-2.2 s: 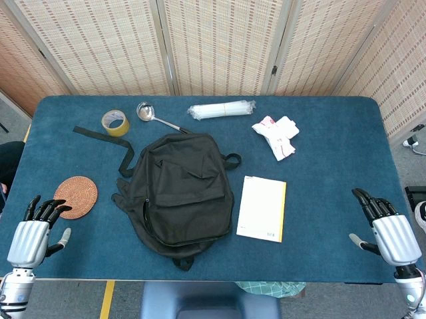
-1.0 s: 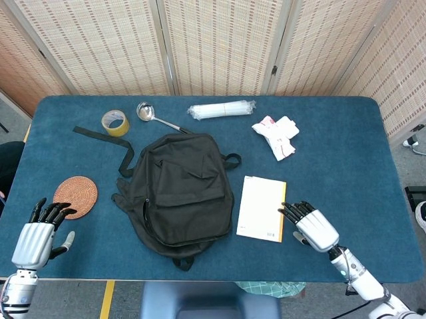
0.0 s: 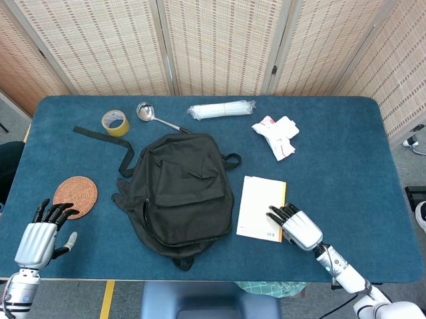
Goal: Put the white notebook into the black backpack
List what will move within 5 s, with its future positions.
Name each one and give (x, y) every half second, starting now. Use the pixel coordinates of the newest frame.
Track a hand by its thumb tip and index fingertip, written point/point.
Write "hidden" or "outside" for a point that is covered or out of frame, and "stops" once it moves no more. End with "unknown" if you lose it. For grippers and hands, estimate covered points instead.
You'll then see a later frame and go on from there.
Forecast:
white notebook with yellow spine: (262, 209) (259, 206) (255, 200) (252, 196) (252, 194) (254, 193) (266, 182) (281, 167) (275, 174) (275, 176) (276, 178)
left robot hand: (75, 233)/(79, 212) (74, 233)/(78, 211) (74, 232)/(77, 210) (74, 232)/(77, 210) (74, 233)/(77, 210) (83, 228)/(88, 206) (110, 230)/(118, 207) (145, 241)/(157, 217) (163, 249)/(177, 225) (172, 246)/(184, 221) (174, 235)/(181, 214)
right robot hand: (283, 232)/(267, 213) (278, 230)/(263, 211) (269, 223)/(254, 206) (260, 219)/(244, 202) (258, 216)/(247, 204) (263, 212)/(256, 203) (282, 201)/(275, 190) (304, 188)/(297, 174) (299, 194)/(291, 180) stops

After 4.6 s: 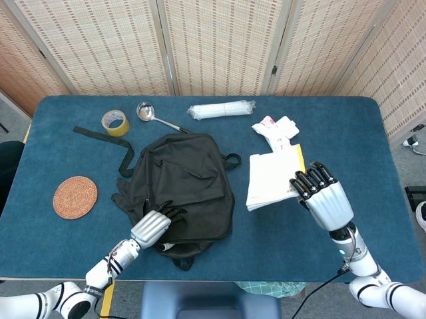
white notebook with yellow spine: (276, 177) (276, 179) (272, 188) (255, 209) (221, 228) (197, 224) (192, 220) (189, 214) (185, 205) (184, 199) (184, 199)
left robot hand: (173, 245)/(184, 219) (174, 232)/(180, 212) (176, 205)/(178, 190) (177, 172)/(178, 158) (177, 154)/(175, 142) (175, 151)/(172, 140) (174, 152)/(171, 141) (172, 154)/(170, 142) (171, 153)/(169, 143) stops
right robot hand: (298, 196)/(291, 181) (298, 197)/(291, 183) (297, 208)/(290, 193) (285, 227)/(276, 213) (249, 240)/(239, 227) (216, 234)/(205, 224) (210, 231)/(200, 222) (206, 225)/(196, 216) (195, 216)/(186, 208) (190, 209)/(182, 201) (190, 209)/(181, 201)

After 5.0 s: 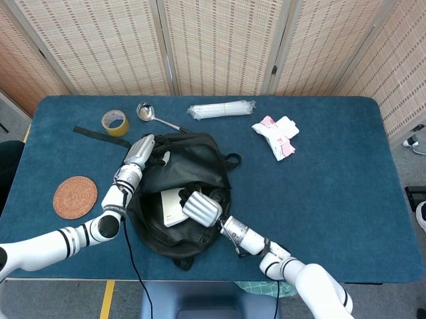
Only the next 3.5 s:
left robot hand: (168, 152)/(166, 142) (168, 153)/(165, 142) (168, 154)/(165, 143) (169, 157)/(166, 146) (169, 165)/(164, 151) (145, 161)/(143, 144) (115, 162)/(116, 141) (85, 182)/(87, 162)
right robot hand: (190, 209)/(181, 201) (186, 209)/(170, 195) (193, 212)/(177, 197) (215, 215)/(202, 199) (246, 218)/(230, 197) (277, 215)/(259, 188) (308, 213)/(295, 178) (340, 217)/(339, 173)

